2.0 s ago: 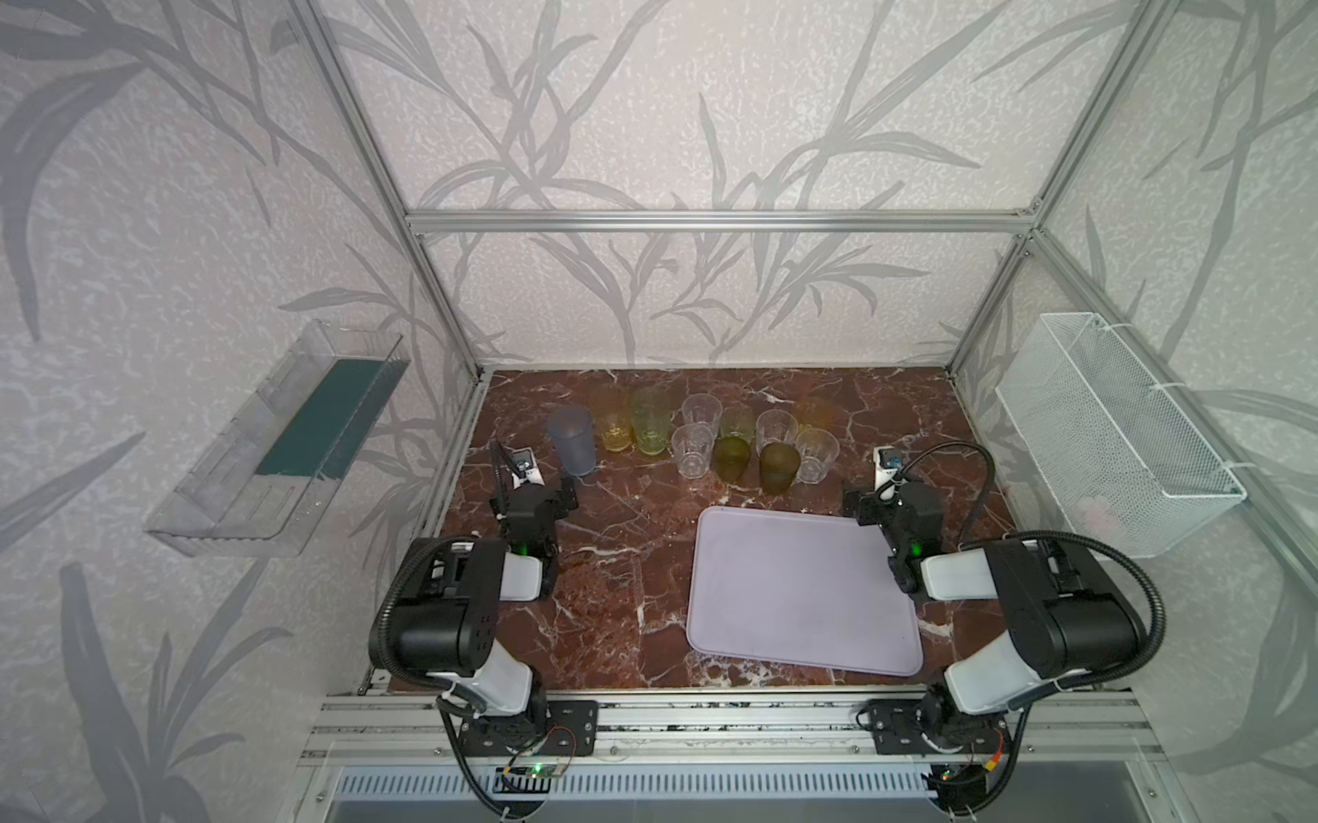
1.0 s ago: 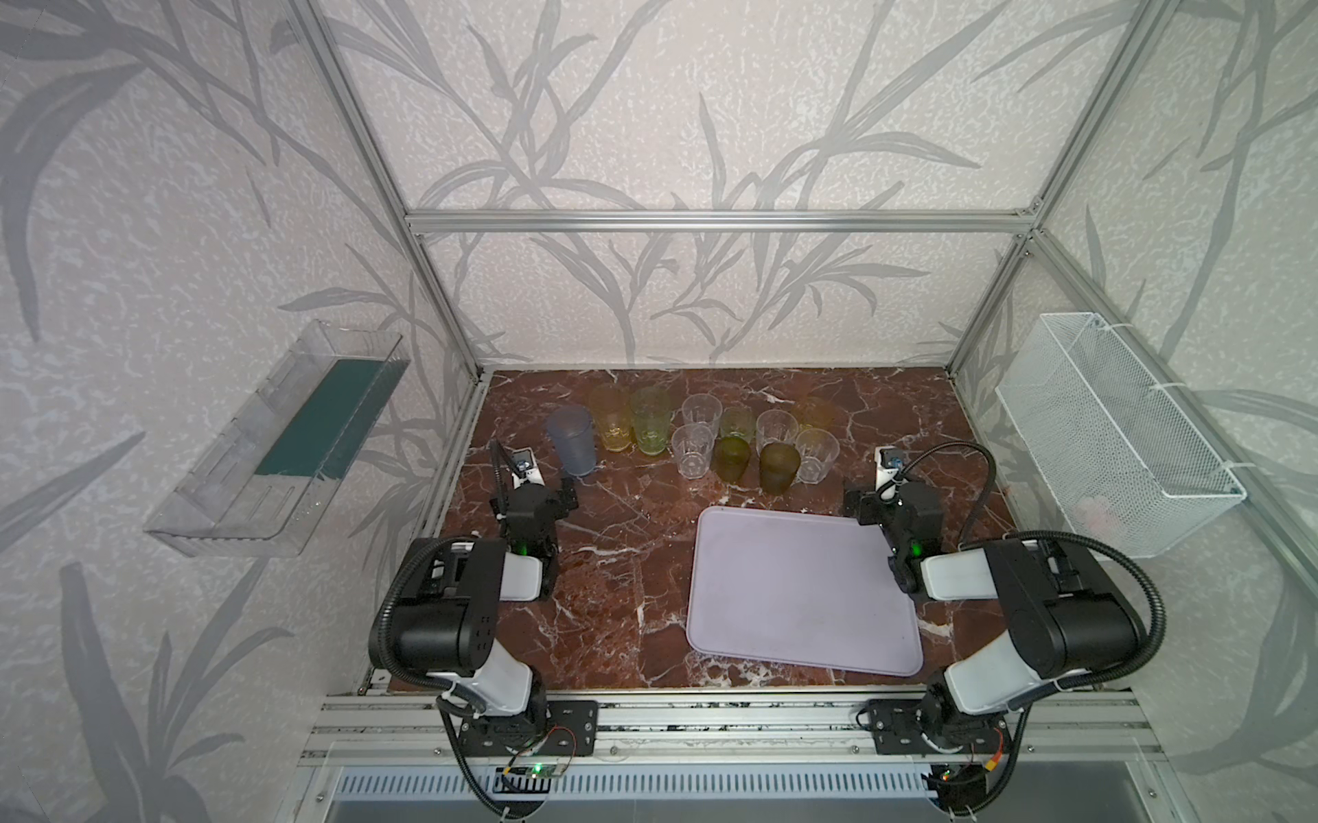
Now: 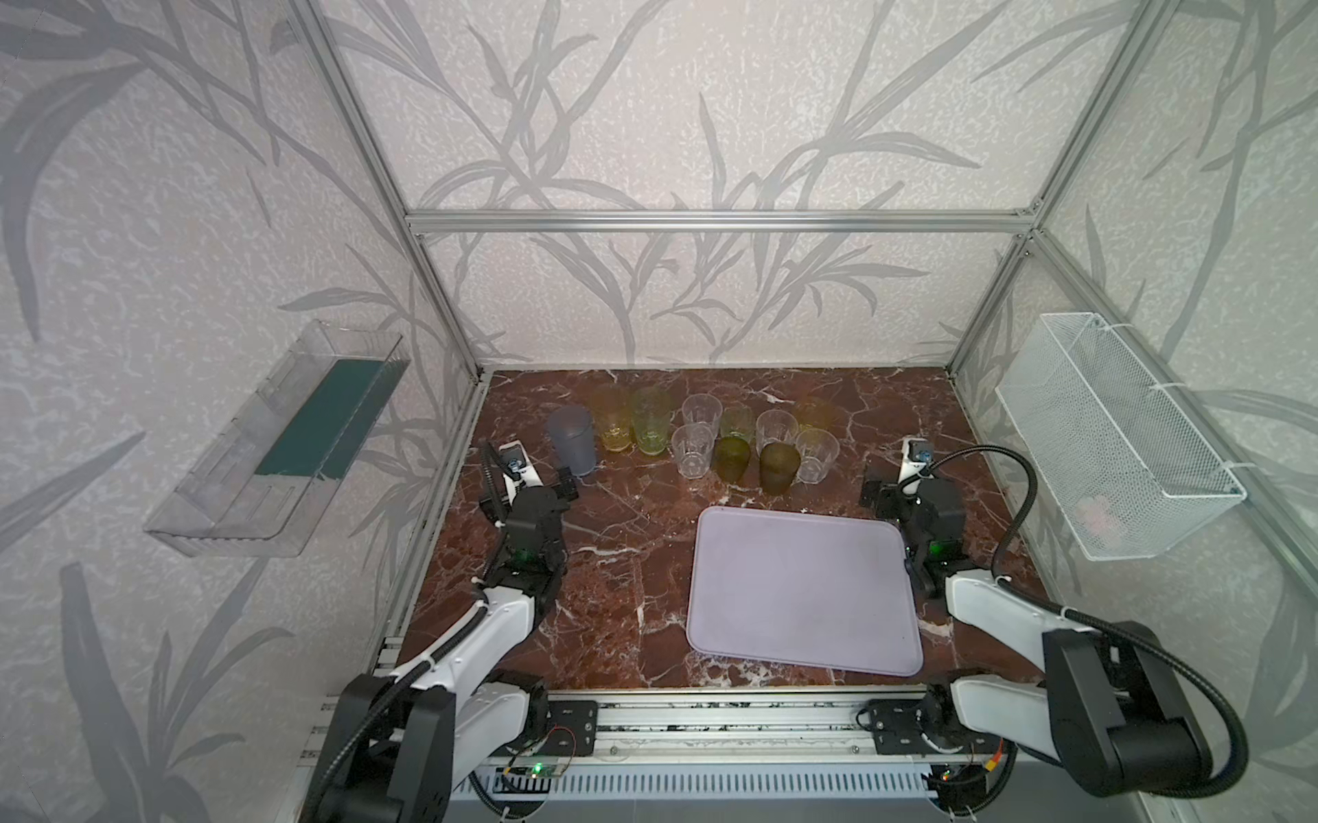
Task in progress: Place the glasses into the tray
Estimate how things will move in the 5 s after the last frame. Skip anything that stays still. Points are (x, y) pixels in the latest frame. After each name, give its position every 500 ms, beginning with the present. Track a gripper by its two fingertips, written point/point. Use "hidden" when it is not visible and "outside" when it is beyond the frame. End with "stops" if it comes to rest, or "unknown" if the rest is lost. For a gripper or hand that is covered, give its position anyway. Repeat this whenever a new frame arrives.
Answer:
clear faceted glass: (816, 455) (816, 455) (816, 455) (816, 455) (816, 455) (817, 457) (831, 464) (852, 474) (872, 509) (876, 549) (875, 547)
robot's left gripper: (494, 477)/(550, 458) (522, 494)/(577, 477) (583, 494)/(637, 495) stops
robot's right gripper: (868, 466)/(923, 468) (873, 452)/(926, 460) (843, 469)/(884, 480) (828, 450)/(858, 458) (827, 449)/(845, 453) (838, 452)/(843, 453) (852, 455)/(854, 455) (881, 464)/(885, 465) (902, 506)/(906, 507) (910, 552)/(913, 553) (905, 542)/(909, 543)

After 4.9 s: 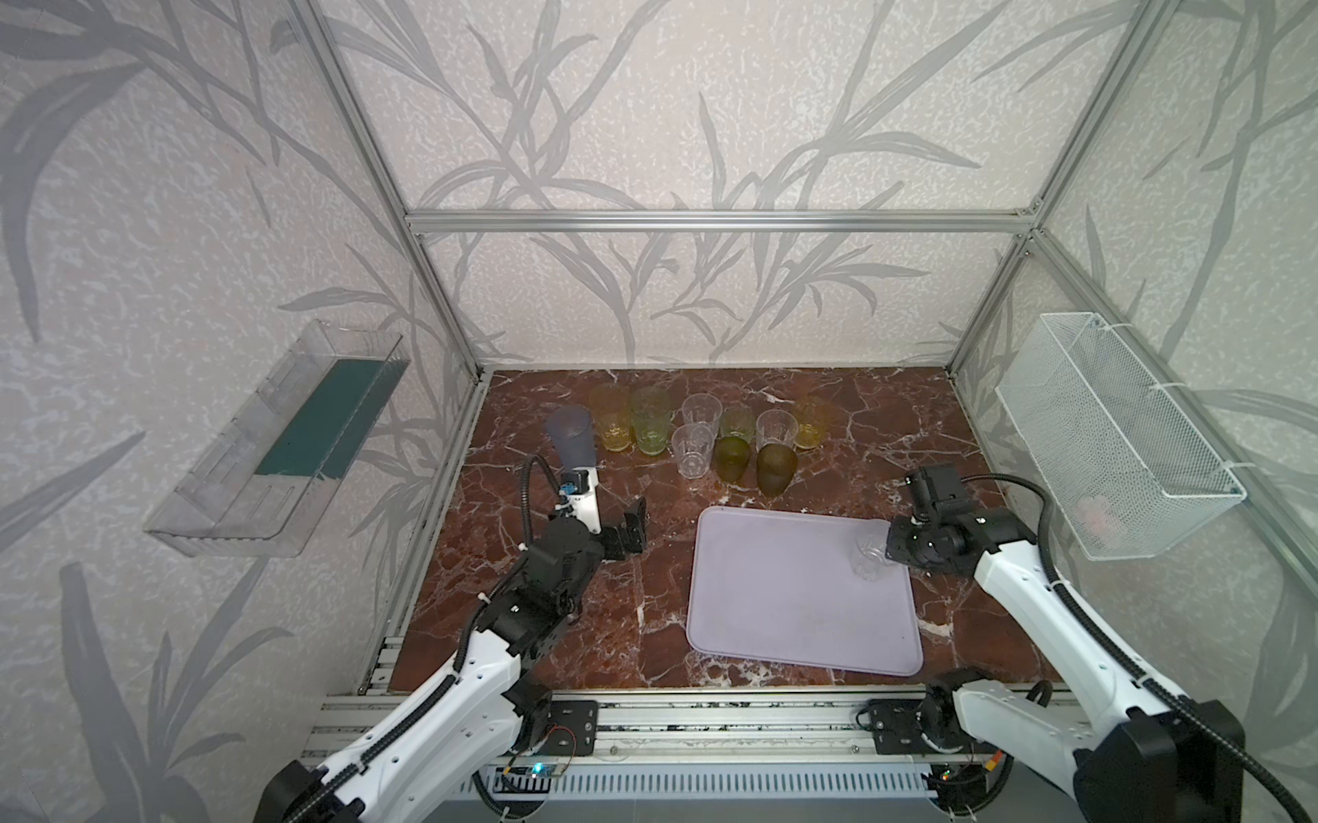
clear faceted glass: (873, 549) (881, 540) (885, 537) (886, 537) (886, 537) (886, 537) (884, 537) (877, 535) (846, 523) (830, 519) (828, 518)
lilac tray: (803, 588) (803, 588) (803, 588) (803, 588) (803, 588) (803, 588) (801, 588) (793, 587) (766, 580) (752, 577) (750, 576)
robot's left gripper: (592, 499)/(644, 501) (592, 499)/(644, 501) (593, 503)/(643, 502) (643, 540)/(676, 538) (676, 545)/(698, 545) (684, 554)/(697, 554) (695, 555)/(698, 555) (689, 551)/(690, 552) (658, 553)/(660, 553) (632, 547)/(650, 547) (639, 512)/(688, 515)
robot's right gripper: (905, 547)/(908, 548) (906, 536)/(913, 539) (881, 518)/(938, 538) (867, 529)/(918, 543) (861, 538)/(910, 553) (858, 545)/(907, 562) (859, 546)/(907, 562) (859, 545)/(908, 561) (859, 545)/(908, 561) (859, 545)/(908, 561) (850, 540)/(895, 557)

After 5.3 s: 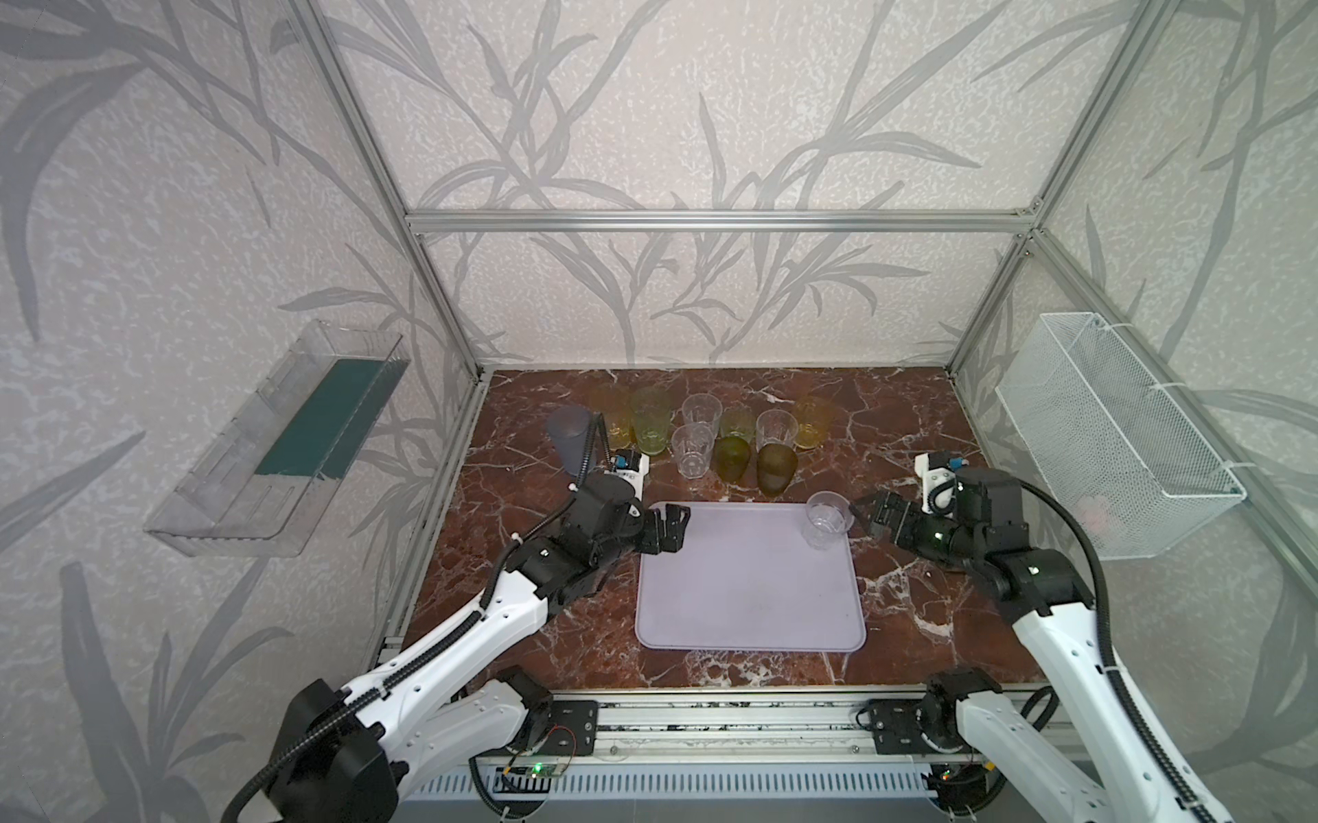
dark brown glass: (776, 469) (776, 469) (776, 469) (776, 469) (776, 469) (778, 470) (780, 471) (785, 468) (793, 461) (812, 467) (840, 514)
robot's left gripper: (639, 507)/(689, 513) (645, 508)/(693, 515) (648, 510)/(694, 515) (649, 514)/(695, 516) (649, 514)/(695, 516) (650, 515)/(696, 517) (650, 515)/(696, 517) (649, 514)/(695, 516) (648, 516)/(693, 518) (659, 516)/(703, 517) (669, 517)/(710, 517)
robot's right gripper: (850, 505)/(893, 523) (792, 475)/(838, 478) (781, 458)/(811, 459) (781, 456)/(800, 455) (790, 459)/(804, 458) (793, 461)/(807, 460) (794, 464)/(806, 463) (799, 464)/(803, 464) (809, 454)/(813, 453) (830, 453)/(834, 452) (862, 506)/(866, 505)

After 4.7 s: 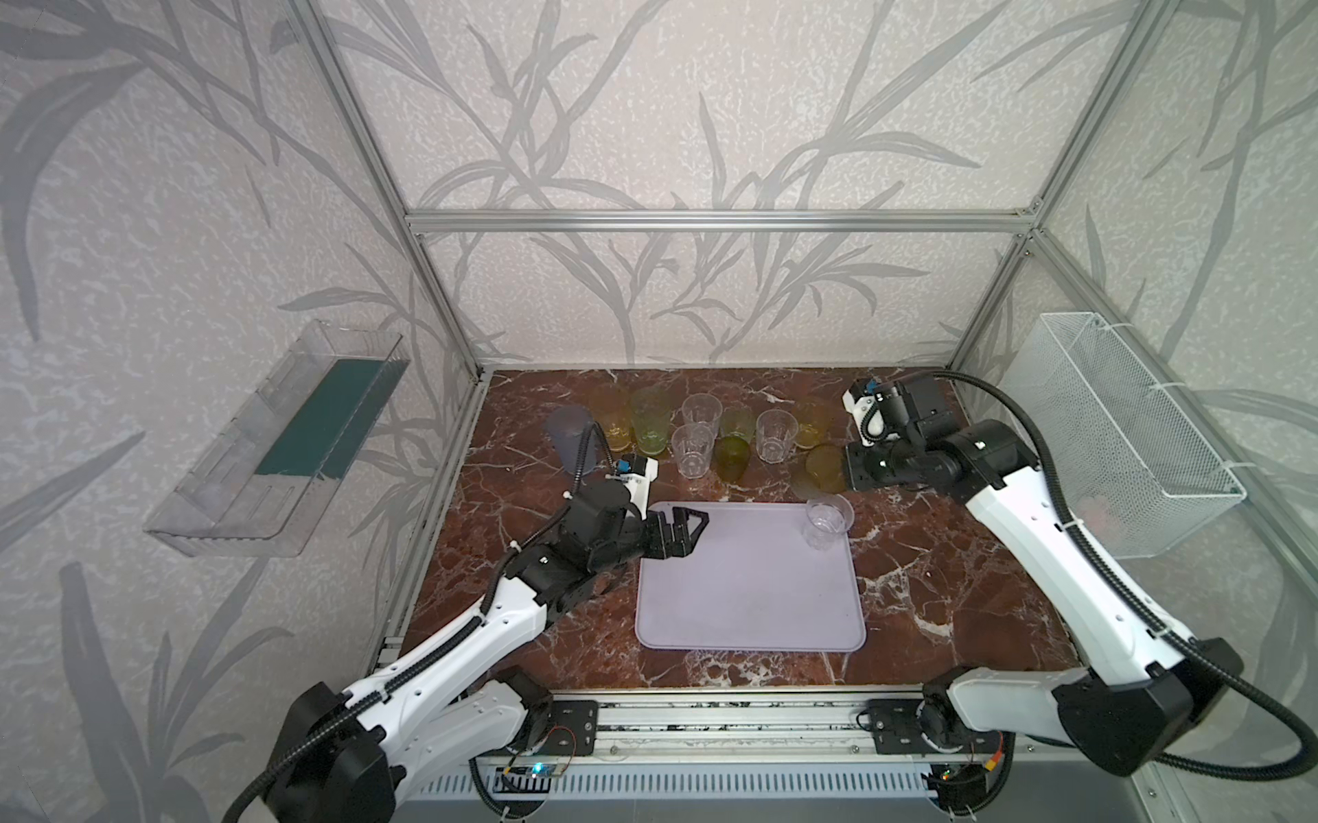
dark brown glass: (820, 471) (844, 528) (852, 563) (845, 559) stops
robot's left gripper: (664, 517)/(706, 518) (670, 515)/(710, 515) (669, 515)/(709, 514) (669, 517)/(709, 516) (668, 516)/(708, 515) (668, 517)/(708, 515) (666, 518)/(707, 516) (662, 518)/(703, 514) (665, 510)/(707, 504) (672, 490)/(714, 484) (662, 465)/(709, 465)
robot's right gripper: (842, 465)/(846, 465) (870, 524)/(874, 523) (874, 560)/(879, 559) (867, 557)/(871, 557) (864, 553)/(868, 552) (860, 551)/(864, 551) (841, 552)/(873, 550) (833, 541)/(890, 539) (814, 509)/(866, 510) (799, 468)/(843, 471) (812, 416)/(840, 422)

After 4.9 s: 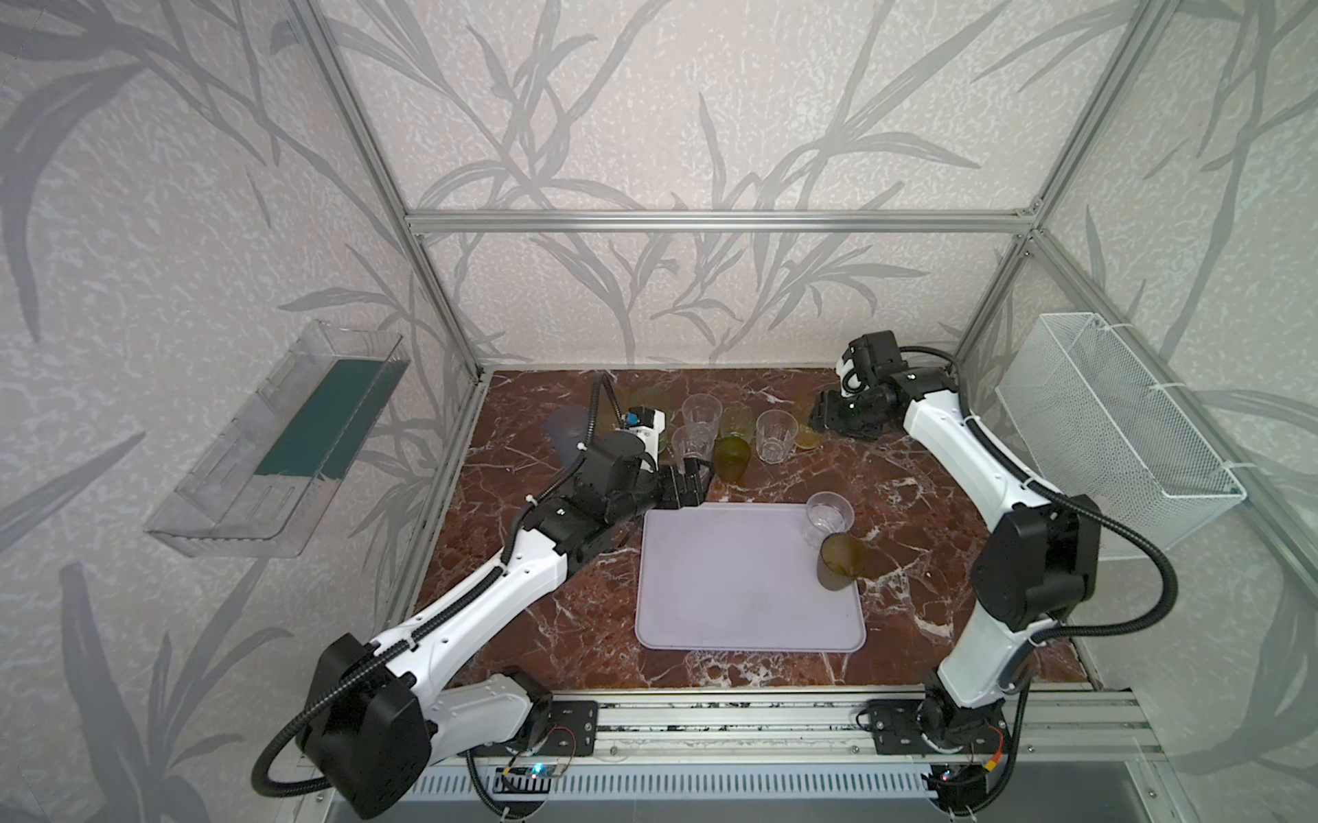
robot's right gripper: (808, 420)/(841, 426) (815, 413)/(834, 416) (828, 417)/(839, 419) (828, 420)/(839, 422) (825, 418)/(835, 421) (823, 416)/(833, 419) (823, 415)/(833, 418) (823, 412)/(831, 416) (827, 415)/(829, 416) (836, 416)/(838, 417) (854, 423)/(857, 424)

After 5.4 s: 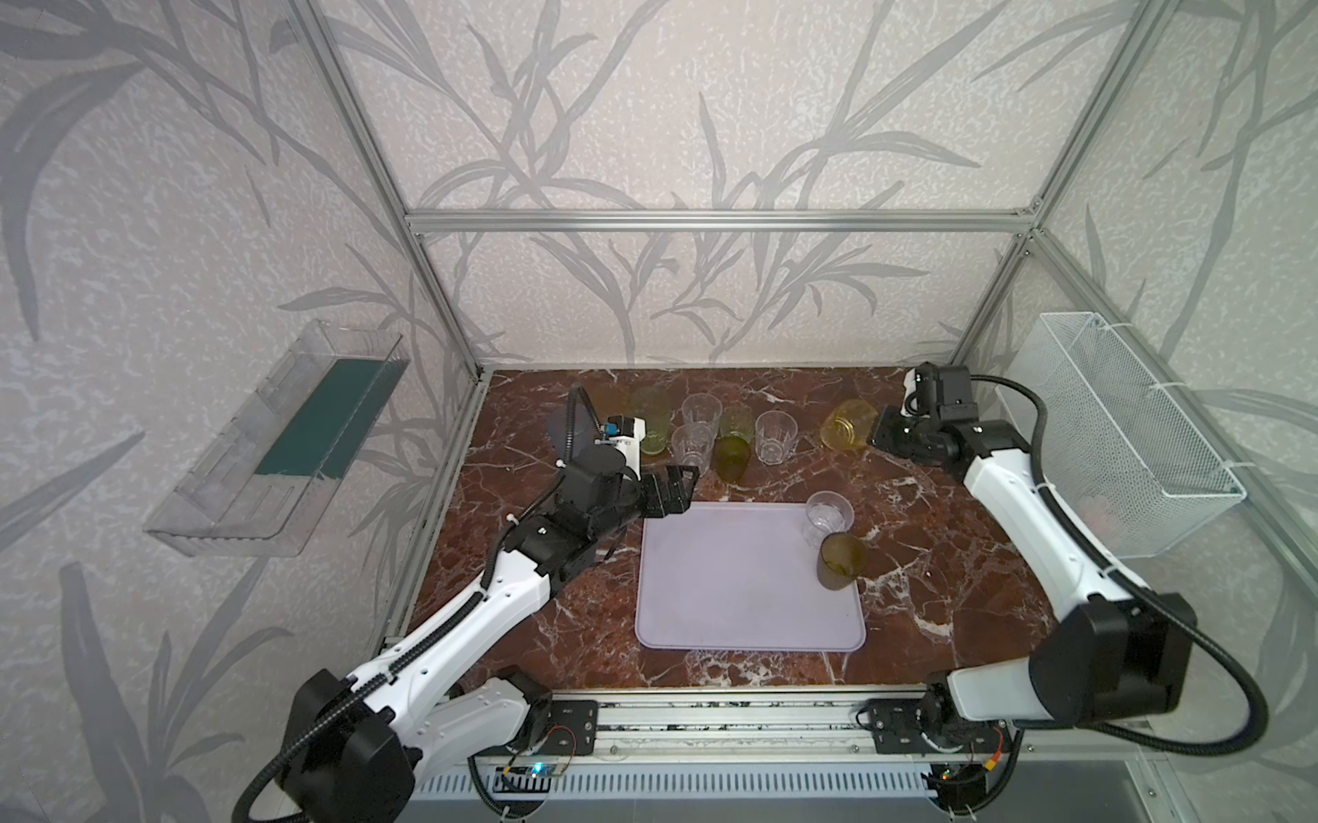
tall amber glass: (851, 426) (865, 461) (870, 495) (873, 519) (874, 539) (861, 563) (857, 583) (856, 592) (853, 595) stops
robot's right gripper: (875, 430)/(878, 431) (894, 465)/(897, 466) (897, 494)/(900, 494) (905, 521)/(908, 521) (901, 534)/(904, 534) (885, 558)/(888, 558) (879, 578)/(882, 578) (883, 588)/(887, 588) (880, 592)/(883, 592) (876, 601)/(879, 601) (873, 605)/(877, 605)

